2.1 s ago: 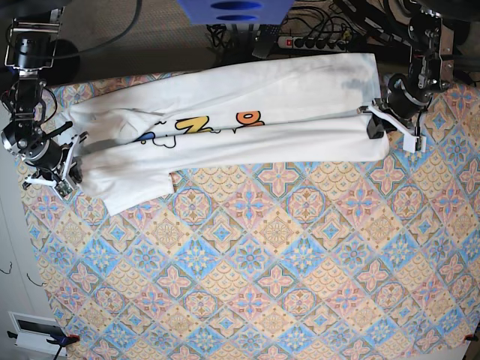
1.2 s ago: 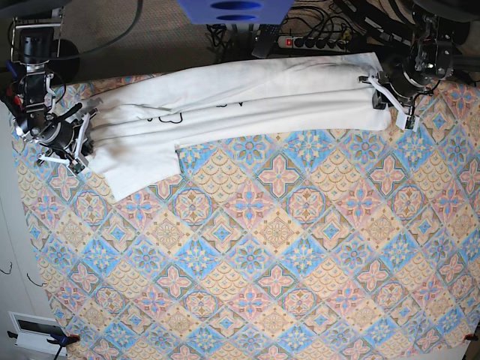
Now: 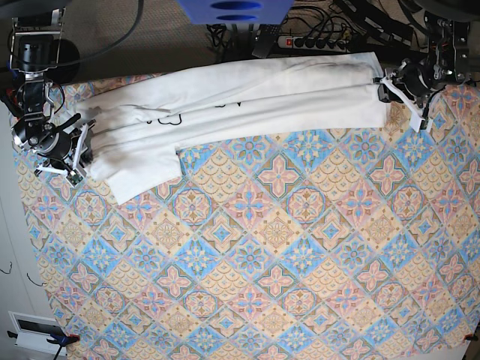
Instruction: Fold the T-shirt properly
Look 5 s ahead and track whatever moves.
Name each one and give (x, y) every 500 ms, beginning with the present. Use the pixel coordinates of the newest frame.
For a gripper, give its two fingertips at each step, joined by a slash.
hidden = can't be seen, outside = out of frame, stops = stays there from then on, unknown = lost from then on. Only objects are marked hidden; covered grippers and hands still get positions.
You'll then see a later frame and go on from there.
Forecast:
robot's left gripper: (391, 95)/(379, 94) (384, 89)/(372, 88) (378, 95)/(366, 93) (381, 91)/(365, 90) (373, 91)/(366, 91) stops
robot's right gripper: (85, 154)/(80, 158) (85, 164)/(74, 173) (81, 164)/(69, 173) (90, 163)/(79, 172) (108, 186)/(97, 195) (119, 178)/(106, 188) (118, 184)/(105, 193) (122, 176)/(109, 185) (118, 186)/(117, 186) (98, 191)/(98, 192) (82, 142)/(81, 143)

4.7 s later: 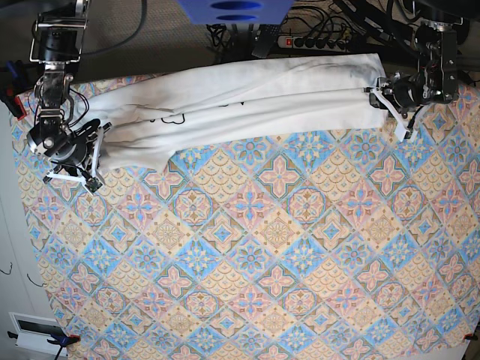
white T-shirt: (227, 107) (227, 106) (226, 106) (225, 106) (226, 112) (228, 114) (230, 113) (229, 119) (230, 127) stops
robot's left gripper: (374, 93)/(366, 93) (373, 93)/(366, 93) (374, 93)/(367, 93) (375, 93)/(362, 93) (379, 93)/(366, 92) (396, 75)/(382, 75) (389, 77)/(379, 77) (375, 112)/(373, 112) (369, 153)/(367, 153) (379, 137)/(364, 138) (392, 106)/(375, 107)
robot's right gripper: (90, 162)/(89, 163) (84, 135)/(83, 135) (71, 152)/(56, 163) (136, 110)/(125, 125) (143, 115)/(133, 129) (146, 122)/(136, 136) (147, 123)/(136, 137) (146, 124)/(136, 137) (146, 126)/(137, 137) (149, 129)/(140, 140) (149, 128)/(141, 139)

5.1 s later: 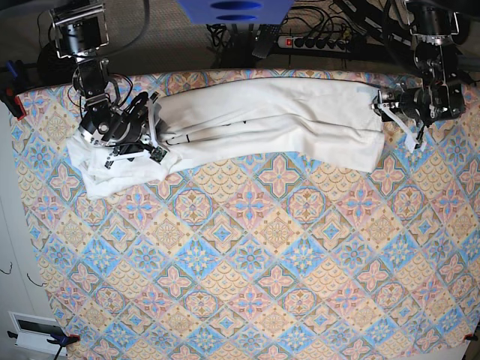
white T-shirt: (229, 129) (230, 129) (231, 129) (231, 129) (234, 130) (242, 132) (251, 133) (241, 136) (231, 138) stops
robot's left gripper: (393, 105)/(375, 106) (386, 117)/(369, 120) (371, 116)/(359, 118) (359, 118)/(358, 118) (381, 127)/(380, 127) (422, 128)/(420, 129) (372, 139)/(371, 139) (302, 132)/(301, 132) (276, 124)/(275, 124) (260, 116)/(258, 116) (278, 136)/(265, 133)
robot's right gripper: (149, 128)/(140, 139) (149, 127)/(141, 139) (148, 127)/(140, 139) (149, 127)/(140, 138) (149, 135)/(140, 147) (143, 139)/(134, 151) (127, 145)/(117, 155) (108, 150)/(97, 160) (105, 152)/(93, 161) stops

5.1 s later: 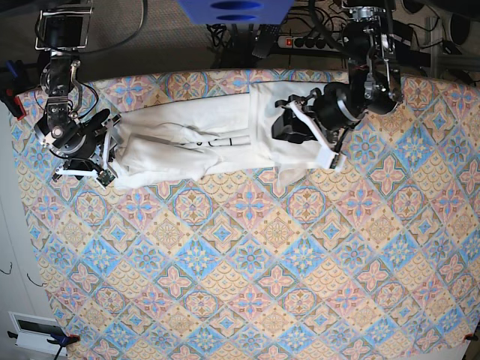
white T-shirt: (229, 135) (229, 135) (229, 135) (229, 135) (229, 135) (231, 135) (233, 134) (205, 149) (181, 162) (199, 159) (214, 155)
robot's left gripper: (288, 135)/(275, 132) (334, 126)/(324, 125) (329, 121)/(321, 121) (329, 121)/(320, 121) (329, 121)/(320, 121) (329, 122)/(320, 121) (329, 124)/(320, 123) (308, 143)/(299, 143) (326, 132)/(316, 131) (332, 131)/(323, 131) (332, 131)/(322, 130)
robot's right gripper: (104, 152)/(93, 162) (104, 145)/(93, 154) (108, 145)/(93, 152) (121, 153)/(99, 158) (125, 147)/(104, 150) (150, 139)/(130, 143) (149, 137)/(146, 138) (117, 162)/(114, 162) (95, 181)/(92, 182) (130, 174)/(126, 176) (192, 174)/(188, 176)

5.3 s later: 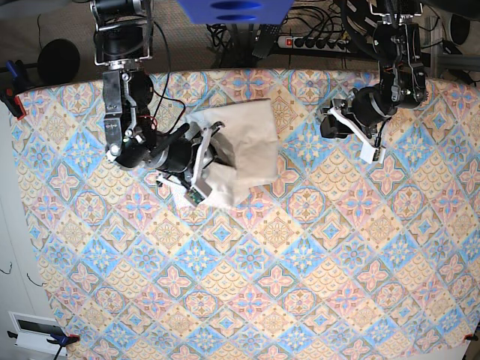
white T-shirt: (223, 153) (237, 157) (244, 159) (244, 159) (242, 158) (231, 165) (235, 164) (238, 163) stops
robot's left gripper: (332, 132)/(322, 131) (331, 131)/(322, 131) (331, 131)/(321, 130) (330, 131)/(321, 130) (330, 131)/(321, 130) (330, 130)/(321, 130) (330, 132)/(321, 131) (315, 137)/(307, 134) (289, 131)/(276, 128) (272, 129)/(258, 125) (269, 133)/(255, 127)
robot's right gripper: (222, 155)/(219, 158) (270, 142)/(261, 154) (274, 158)/(263, 175) (264, 162)/(254, 180) (269, 160)/(249, 192) (229, 196)/(202, 216) (267, 166)/(249, 188) (237, 188)/(216, 206) (226, 186)/(205, 204) stops

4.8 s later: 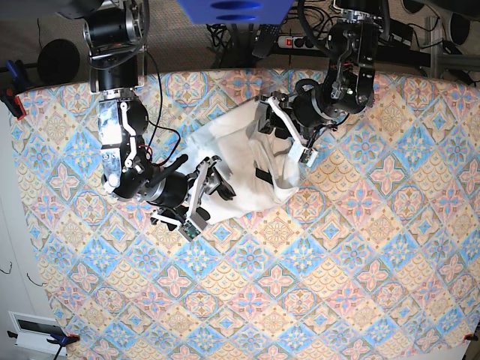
white T-shirt: (241, 162) (241, 162) (241, 162) (241, 162) (242, 162) (245, 162) (246, 160) (248, 155) (250, 151) stops
robot's left gripper: (272, 131)/(258, 125) (262, 133)/(261, 133) (269, 132)/(267, 131) (271, 130)/(250, 120) (263, 135)/(252, 129) (256, 132)/(254, 131) (267, 126)/(266, 126) (270, 102)/(269, 102) (286, 96)/(277, 98) (296, 90)/(286, 91) (302, 89)/(291, 89)
robot's right gripper: (225, 186)/(205, 204) (225, 186)/(205, 204) (225, 186)/(205, 204) (226, 186)/(205, 204) (225, 186)/(205, 204) (219, 186)/(198, 204) (217, 177)/(198, 197) (200, 212)/(197, 215) (228, 183)/(224, 193) (247, 181)/(243, 200) (259, 165)/(256, 183)

